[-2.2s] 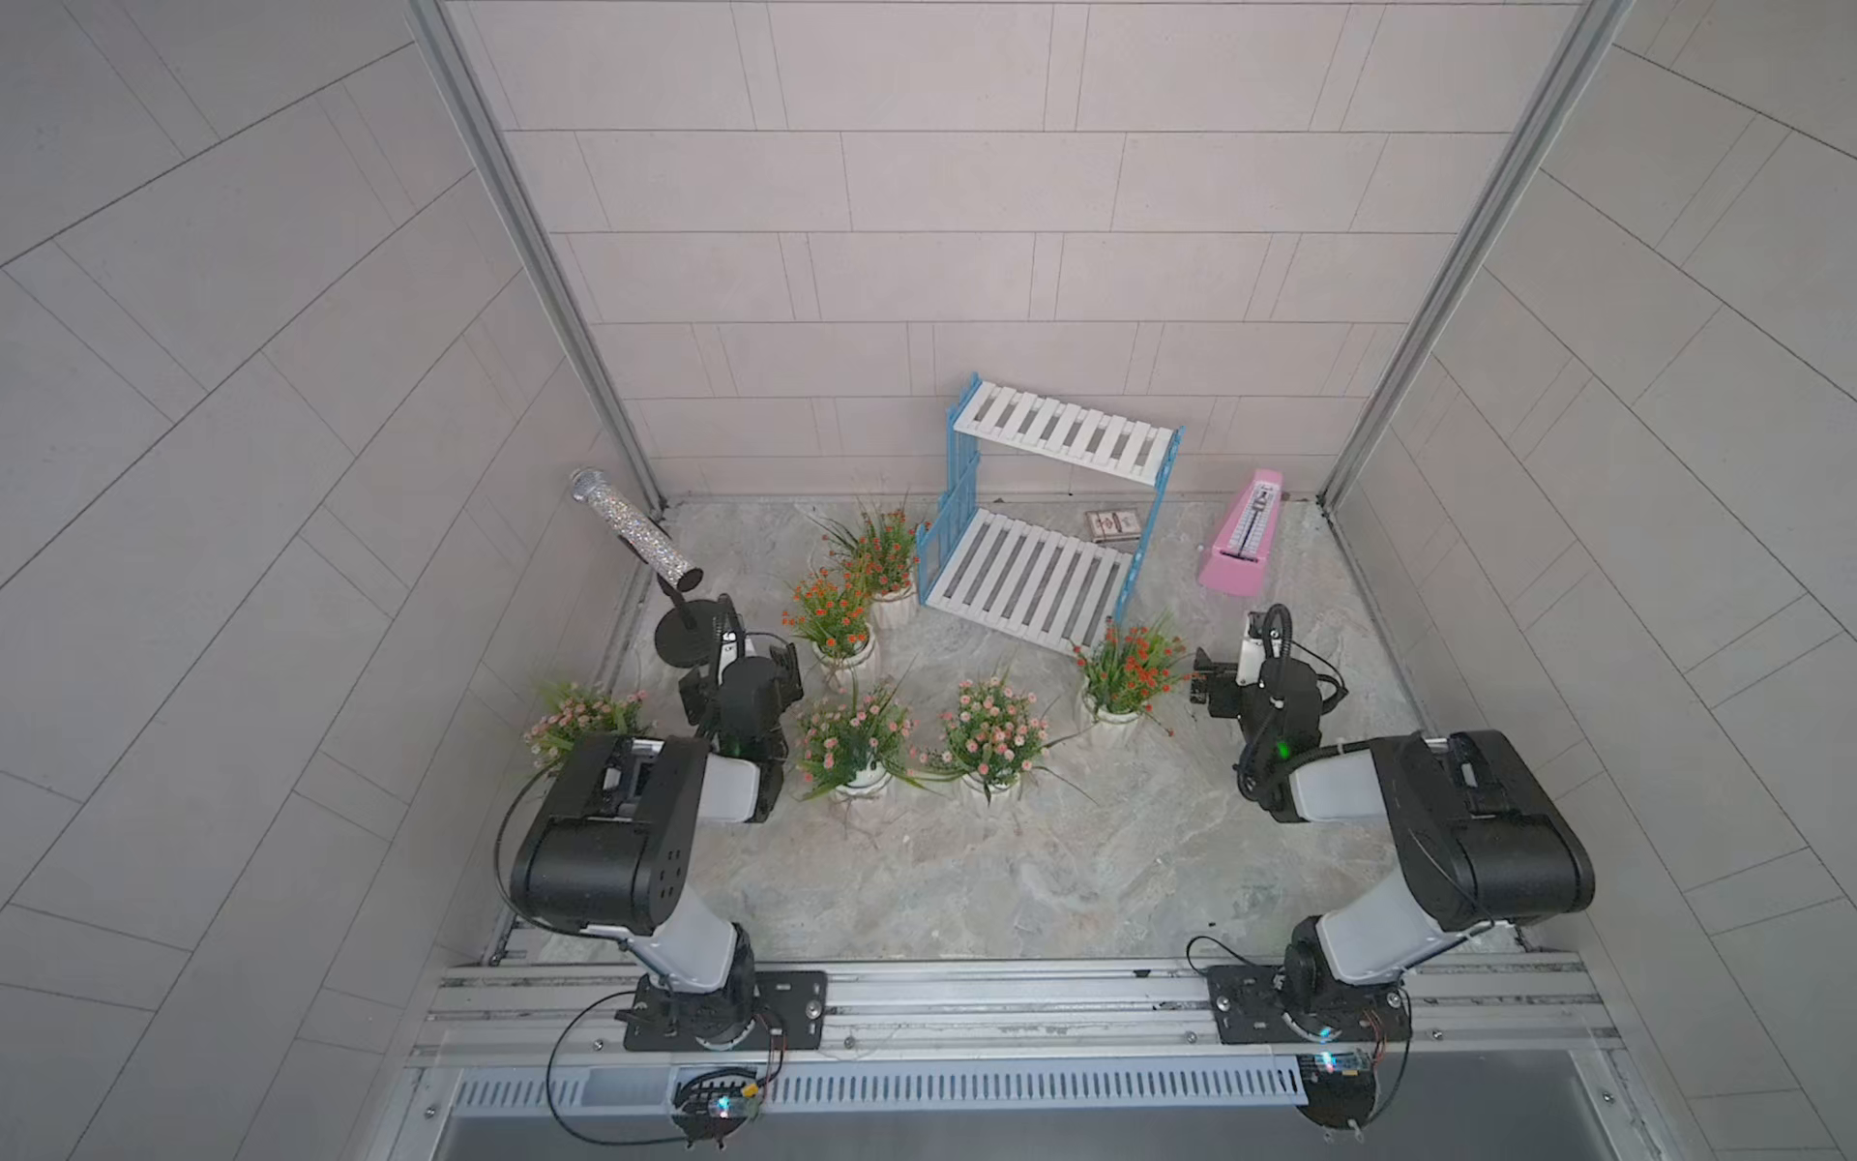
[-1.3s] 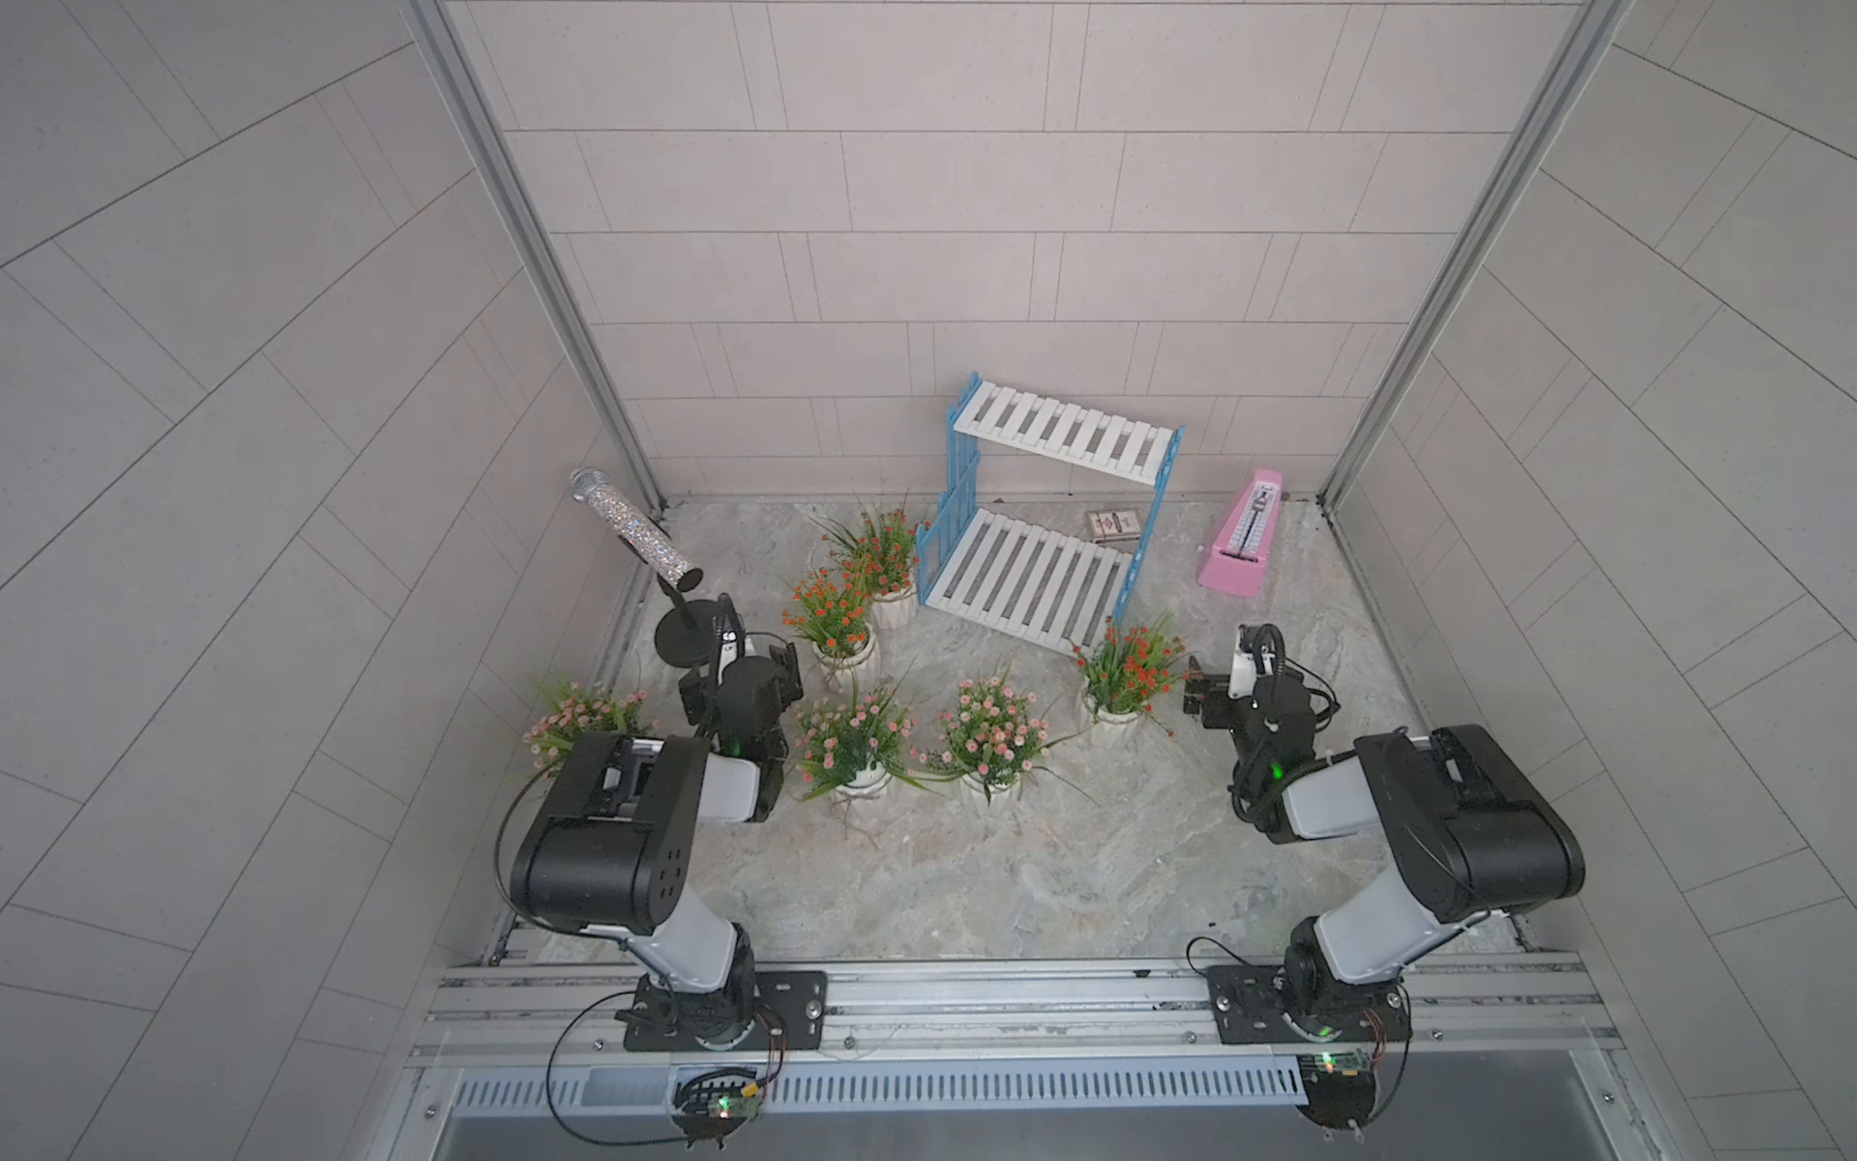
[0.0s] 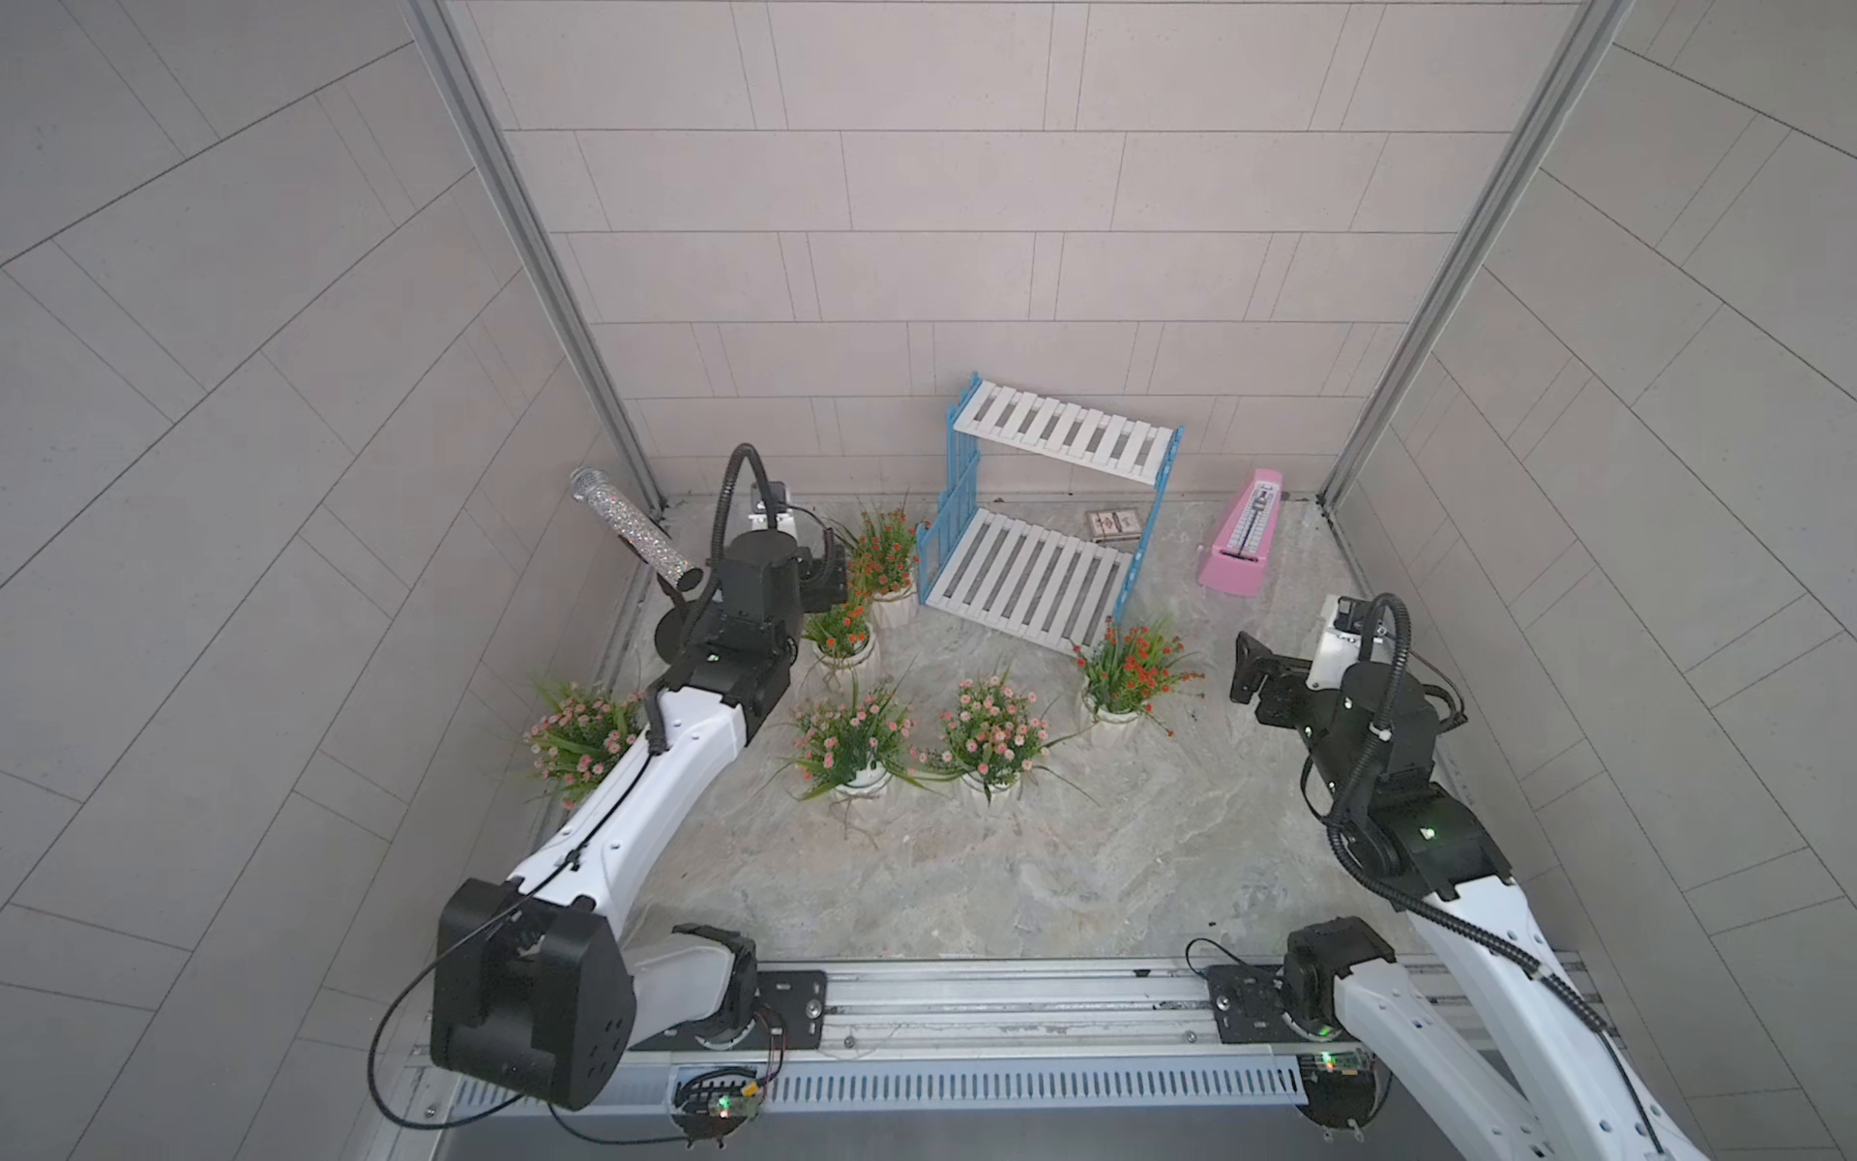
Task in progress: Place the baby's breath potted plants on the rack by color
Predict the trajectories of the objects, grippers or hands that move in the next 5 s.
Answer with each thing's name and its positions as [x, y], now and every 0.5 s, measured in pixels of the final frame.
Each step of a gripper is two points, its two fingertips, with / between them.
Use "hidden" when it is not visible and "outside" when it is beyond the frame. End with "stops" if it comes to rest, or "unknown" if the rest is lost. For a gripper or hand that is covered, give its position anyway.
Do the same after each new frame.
red-flowered potted plant: [1123, 676] [1123, 676] [1123, 676] [1123, 676] [1119, 676] [1115, 675] [1111, 673] [1112, 674] [1126, 675] [1082, 606] [1002, 555]
left gripper: [789, 551]/[836, 540] [923, 606]/[960, 607] [968, 622]/[1003, 623] [980, 652]/[1014, 654] [986, 665]/[1023, 665] [991, 674]/[1029, 671] [995, 679]/[1033, 676] [998, 679]/[1035, 679] [988, 677]/[1023, 674] [972, 645]/[1007, 638] [925, 648]/[963, 633]
right gripper: [1233, 685]/[1245, 636] [1193, 777]/[1163, 720] [1141, 795]/[1122, 744] [1107, 768]/[1092, 721] [1089, 745]/[1082, 700] [1080, 732]/[1077, 690] [1077, 729]/[1074, 688] [1084, 730]/[1081, 689] [1103, 742]/[1097, 696] [1063, 680]/[1054, 637] [991, 607]/[982, 570]

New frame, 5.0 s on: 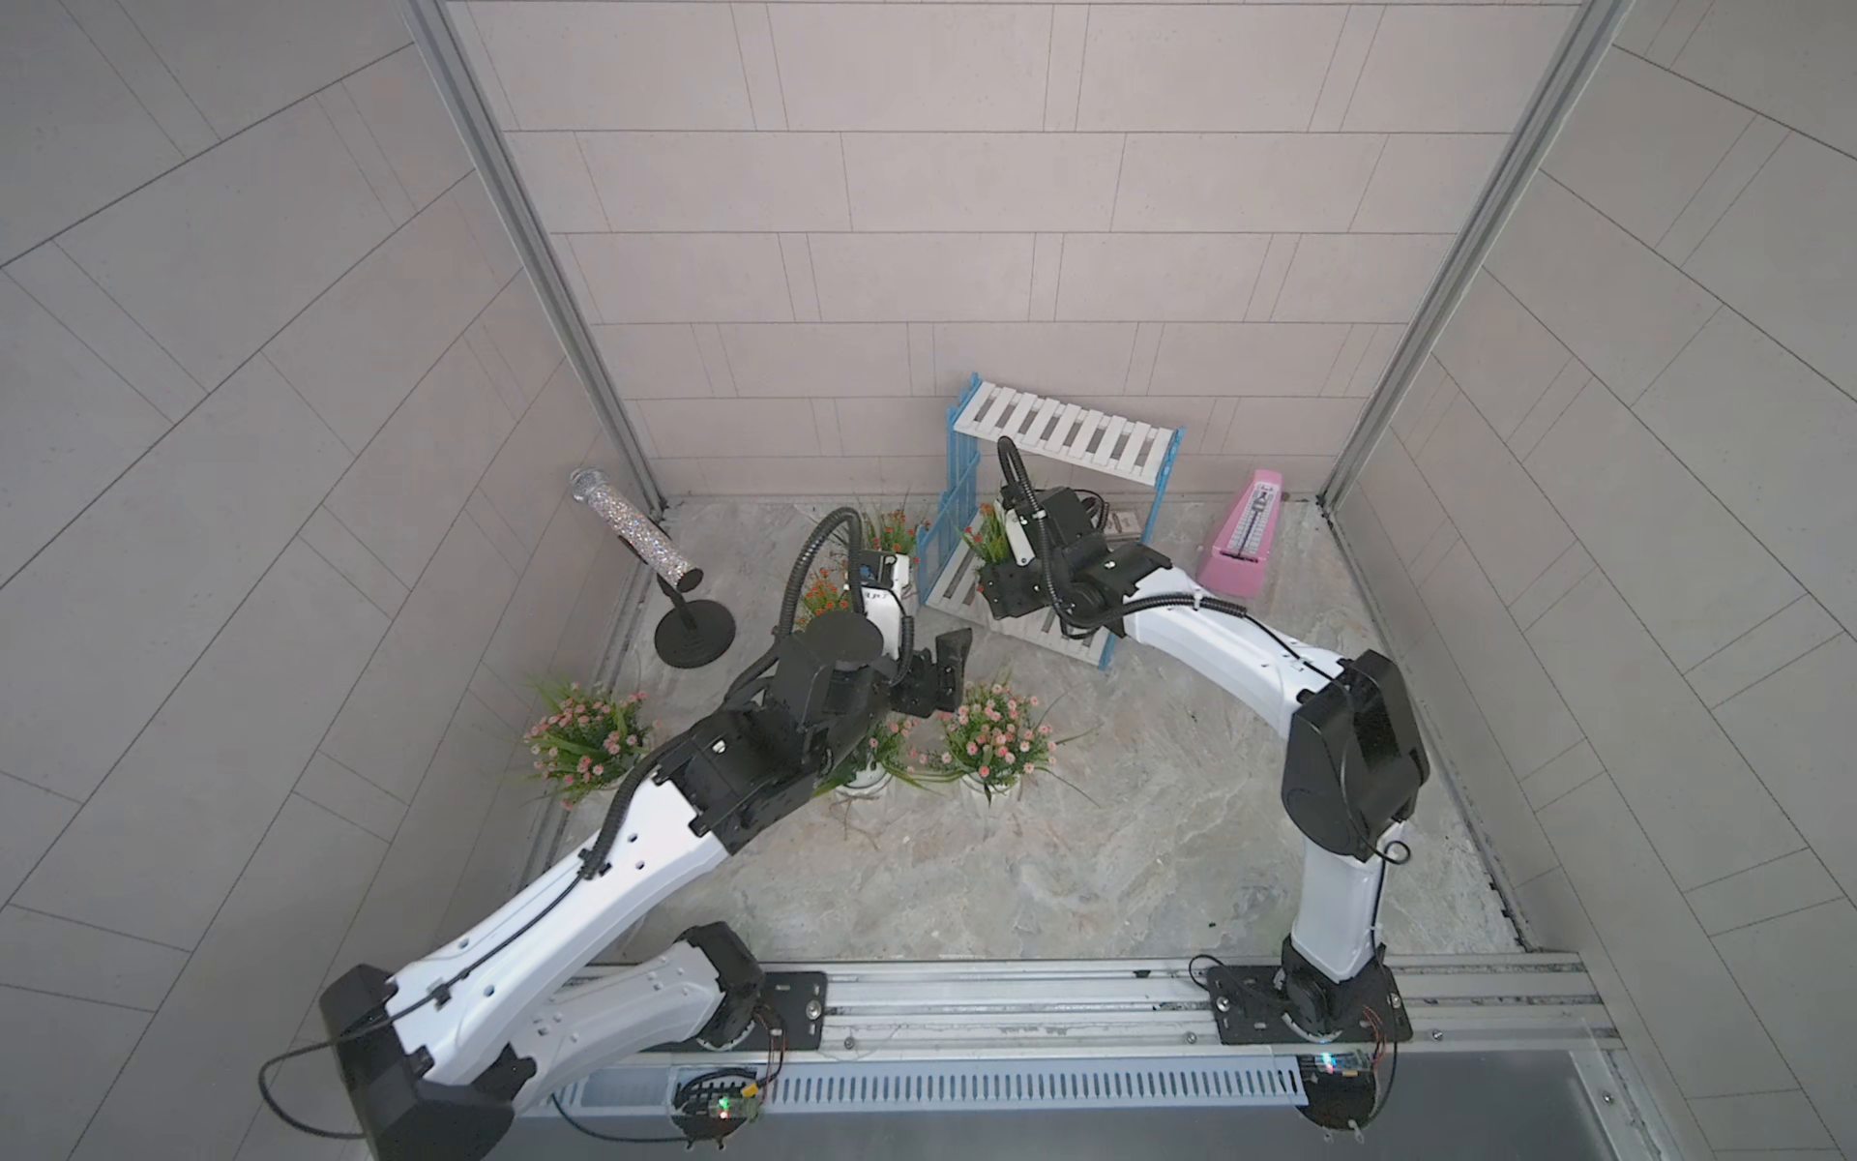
red-flowered potted plant: [1004, 557] [983, 531] [978, 528] [986, 522] stops
left gripper: [928, 647]/[966, 633] [887, 657]/[930, 633] [882, 665]/[926, 636] [882, 665]/[926, 639] [858, 667]/[898, 645] [827, 670]/[865, 653] [812, 673]/[846, 657] stops
right gripper: [992, 610]/[984, 572] [971, 580]/[962, 545] [966, 578]/[957, 540] [978, 572]/[966, 534] [963, 618]/[941, 588] [937, 679]/[902, 659] [900, 692]/[871, 667] [870, 692]/[846, 662] [848, 677]/[826, 646] [836, 666]/[816, 636] [880, 695]/[862, 663]

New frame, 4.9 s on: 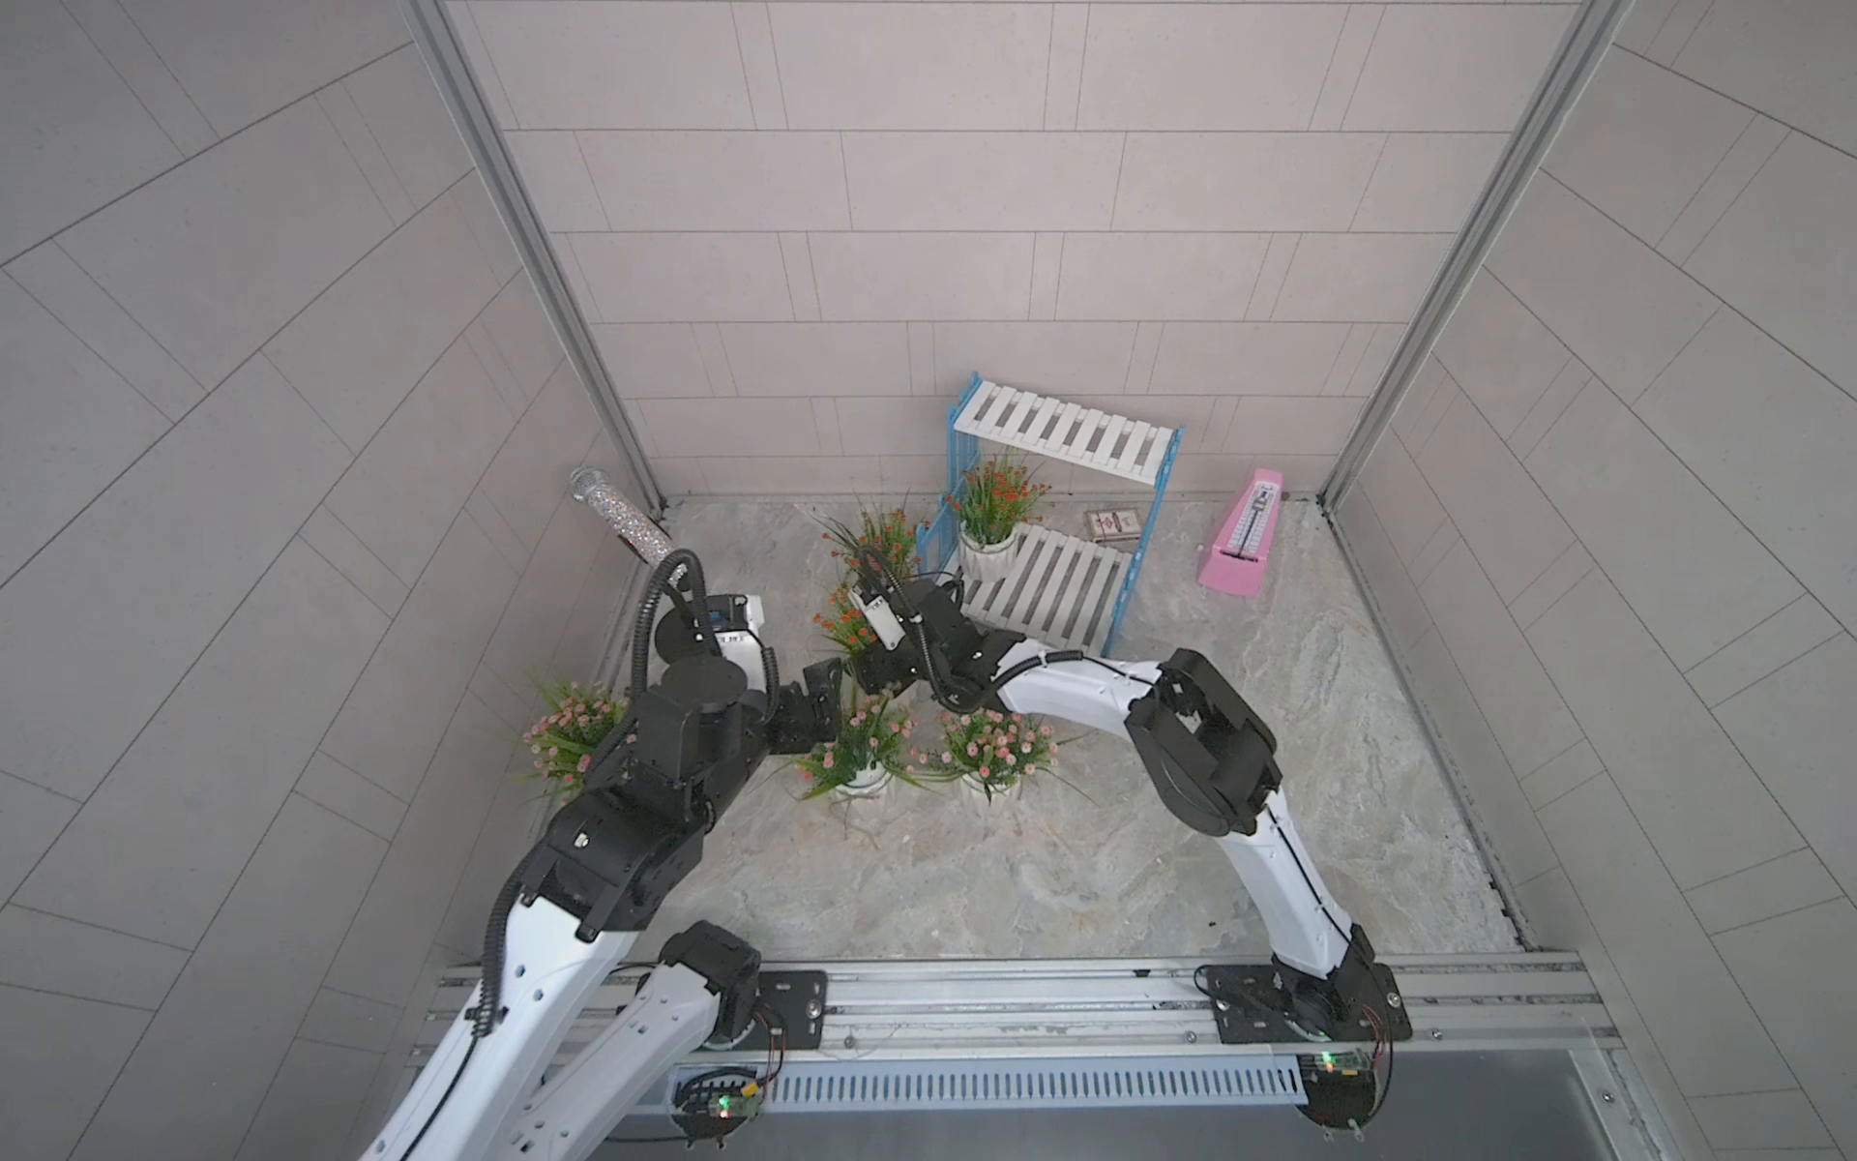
orange-flowered potted plant: [862, 633] [941, 601] [1006, 542] [1034, 530] [1048, 531] [1048, 536] [1051, 551] stops
left gripper: [804, 673]/[839, 662] [809, 673]/[844, 662] [814, 673]/[849, 662] [815, 673]/[850, 662] [815, 673]/[849, 662] [813, 673]/[847, 662] [817, 673]/[852, 663] [827, 672]/[862, 663] [833, 670]/[868, 658] [839, 663]/[874, 652] [850, 647]/[885, 640]
right gripper: [873, 691]/[856, 659] [939, 664]/[921, 628] [996, 600]/[985, 561] [1022, 584]/[1017, 546] [1034, 583]/[1031, 545] [1031, 588]/[1028, 551] [1028, 608]/[1025, 570] [1022, 611]/[1019, 573] [1017, 609]/[1014, 567] stops

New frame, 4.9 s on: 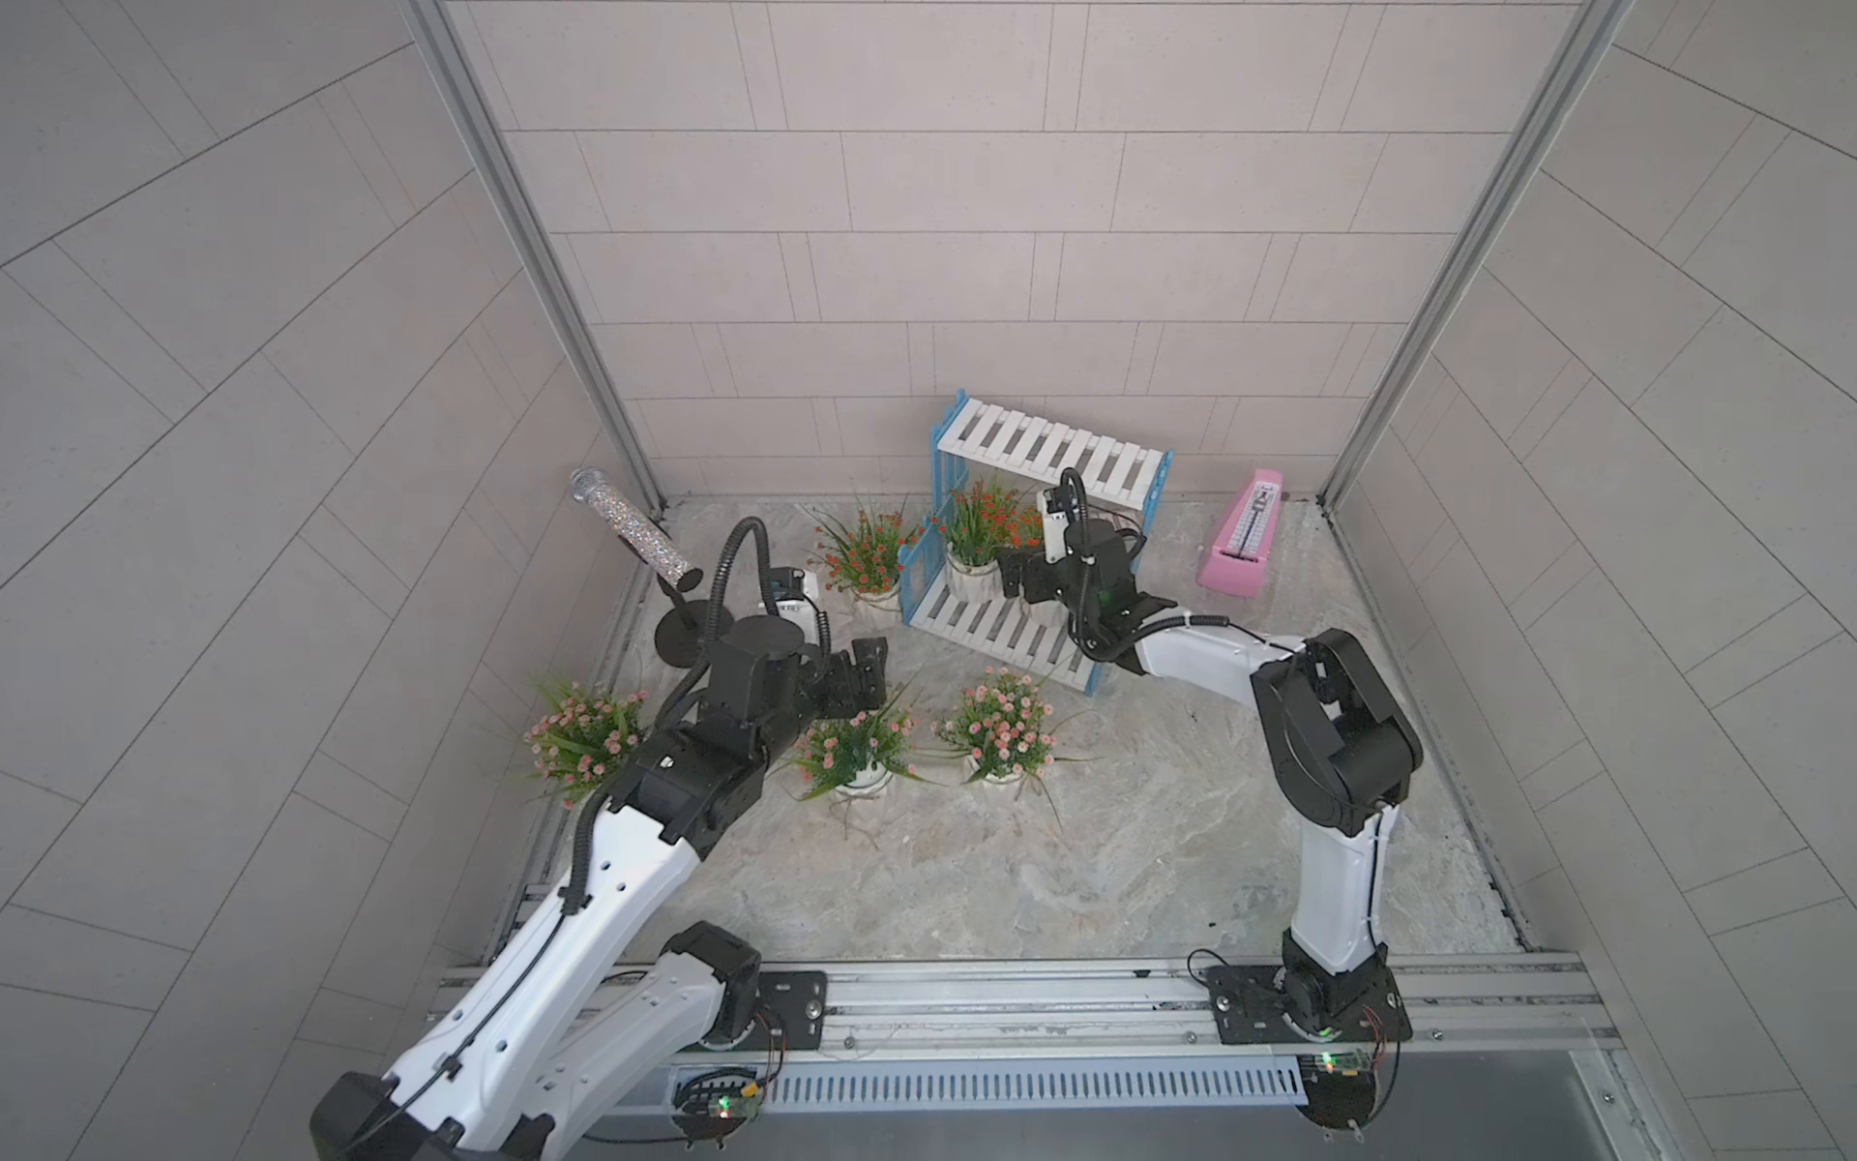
orange-flowered potted plant: [1039, 554] [1045, 555] [1062, 558] [1074, 560] stops
left gripper: [847, 650]/[882, 641] [856, 639]/[891, 633] [859, 624]/[891, 619] [856, 606]/[887, 609] [845, 575]/[867, 607] [848, 587]/[866, 616] [862, 595]/[883, 629] [869, 584]/[889, 616] [877, 562]/[894, 594] [878, 554]/[896, 586] [886, 546]/[904, 578]
right gripper: [1010, 595]/[1001, 554] [1018, 613]/[1003, 567] [1018, 619]/[986, 573] [1012, 641]/[970, 599] [993, 666]/[964, 643] [1002, 647]/[978, 618] [1025, 646]/[980, 612] [1070, 665]/[1011, 612] [1077, 677]/[1016, 621] stops

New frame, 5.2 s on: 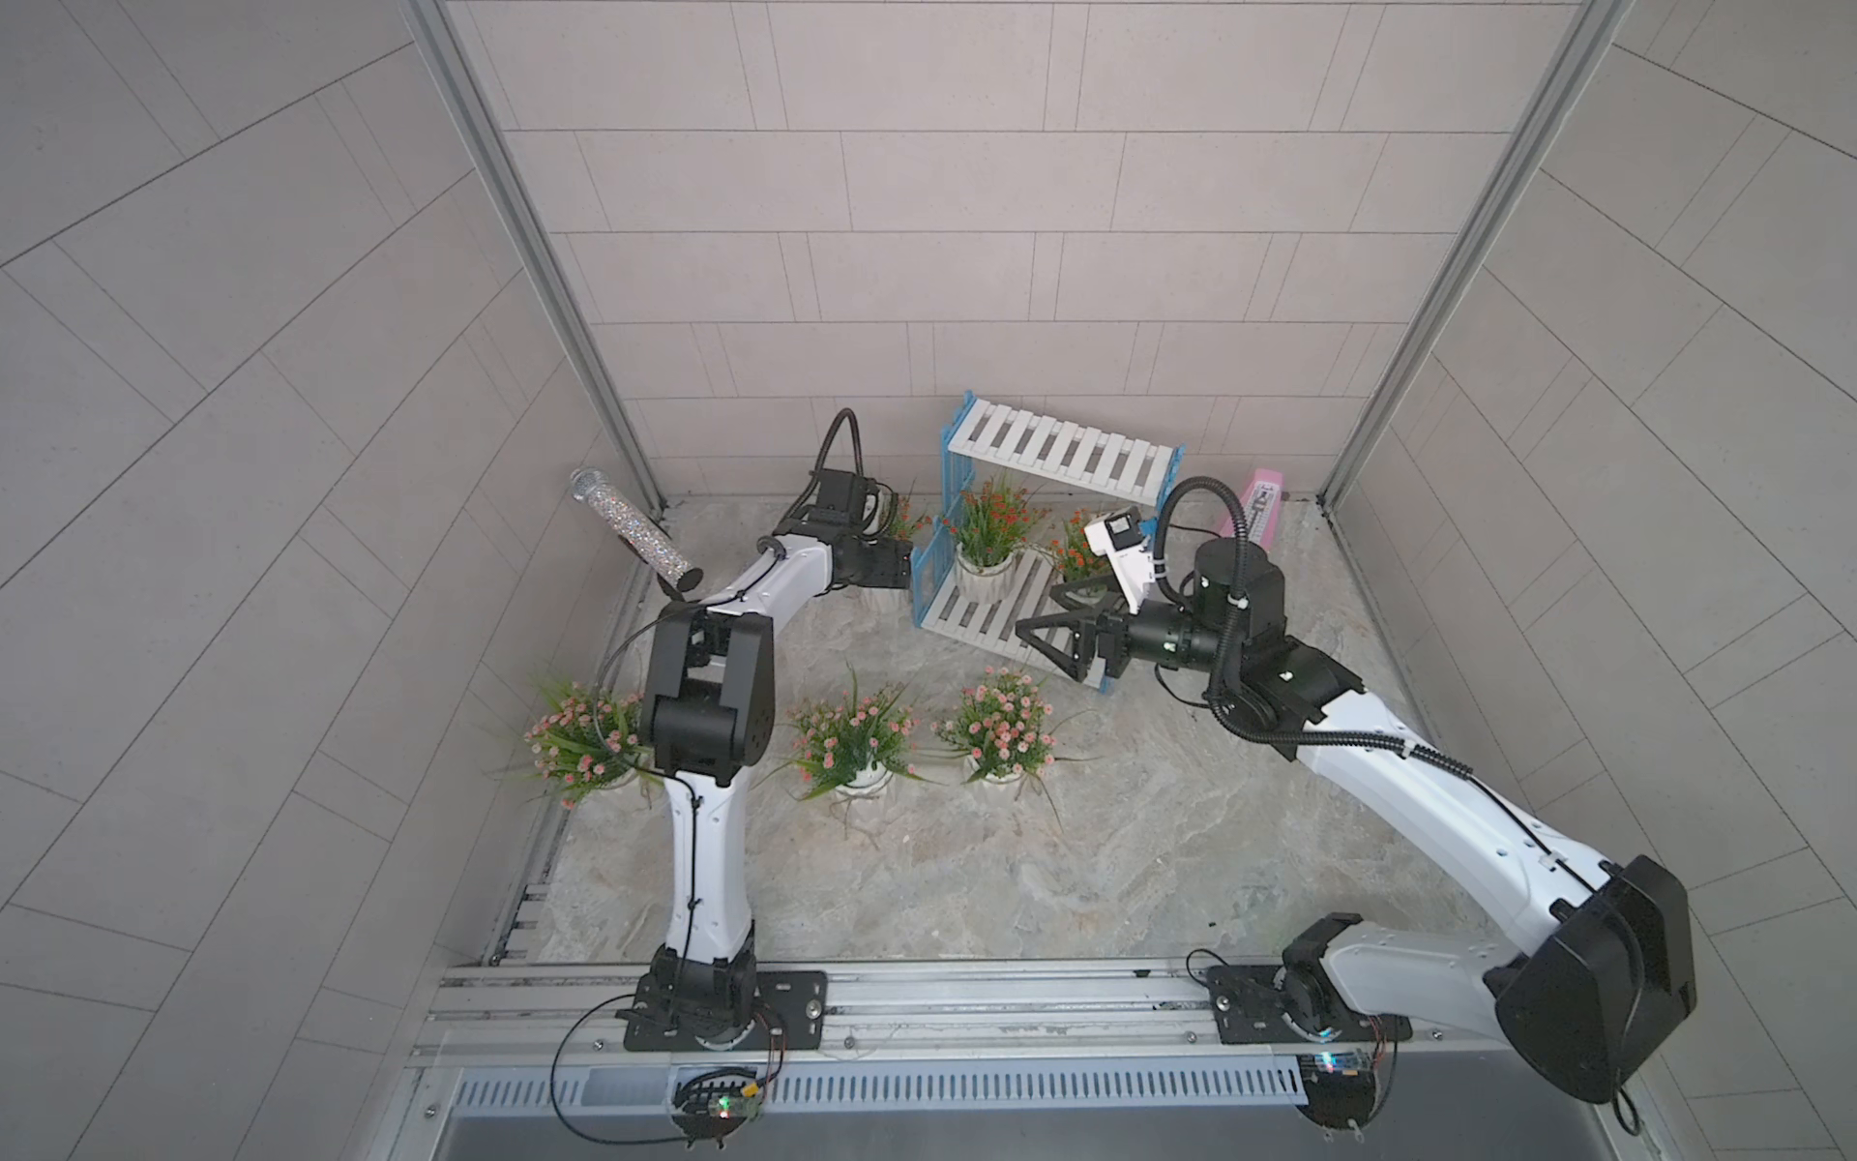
red-flowered potted plant: [891, 543] [891, 539] [891, 535] [880, 548] [867, 565] [872, 574] [917, 572] [992, 571] [1018, 569] stops
left gripper: [891, 543]/[908, 575] [889, 537]/[908, 568] [888, 532]/[908, 562] [876, 547]/[898, 575] [862, 566]/[884, 593] [869, 579]/[891, 608] [917, 582]/[937, 618] [992, 586]/[1010, 626] [1018, 583]/[1035, 620] stops
right gripper: [1077, 679]/[1016, 624] [1074, 683]/[1014, 631] [1071, 687]/[1013, 637] [1074, 696]/[1017, 645] [1077, 705]/[1021, 654] [1093, 703]/[1043, 647] [1125, 687]/[1085, 623] [1148, 687]/[1111, 621] [1155, 698]/[1123, 634] [1153, 702]/[1124, 642] [1140, 699]/[1115, 648]

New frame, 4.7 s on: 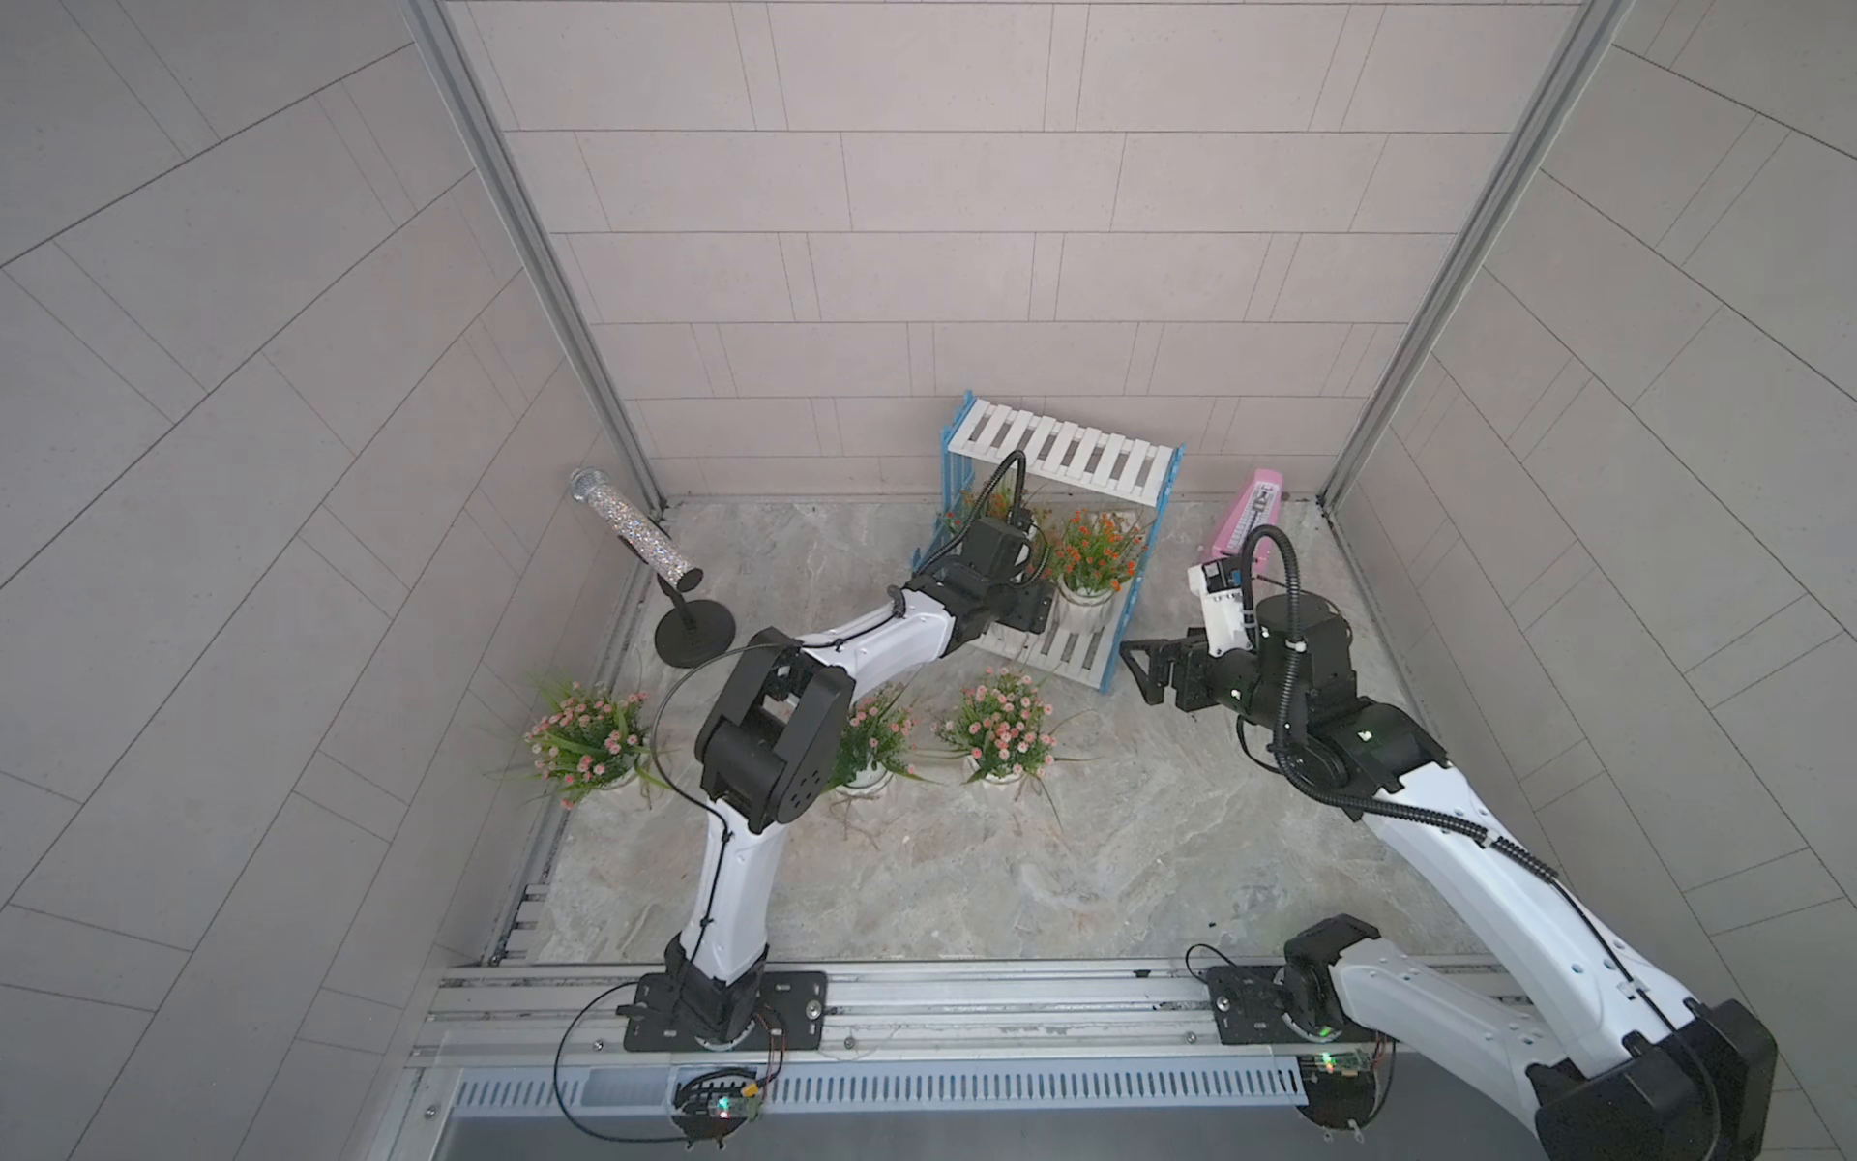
left gripper: [1030, 580]/[1048, 615] [1030, 583]/[1048, 618] [1001, 592]/[1016, 624] [978, 575]/[992, 612] [953, 577]/[965, 615] [934, 580]/[946, 618] [935, 583]/[944, 621] [921, 577]/[933, 615] [898, 560]/[912, 597] [887, 551]/[901, 589] [885, 551]/[900, 589]
right gripper: [1149, 702]/[1120, 644] [1134, 697]/[1111, 650] [1120, 668]/[1105, 621] [1126, 668]/[1117, 615] [1134, 670]/[1119, 617] [1140, 670]/[1123, 618] [1164, 681]/[1147, 626] [1145, 721]/[1117, 667] [1094, 827]/[1058, 778] [1049, 862]/[1007, 812] [1009, 829]/[969, 777]

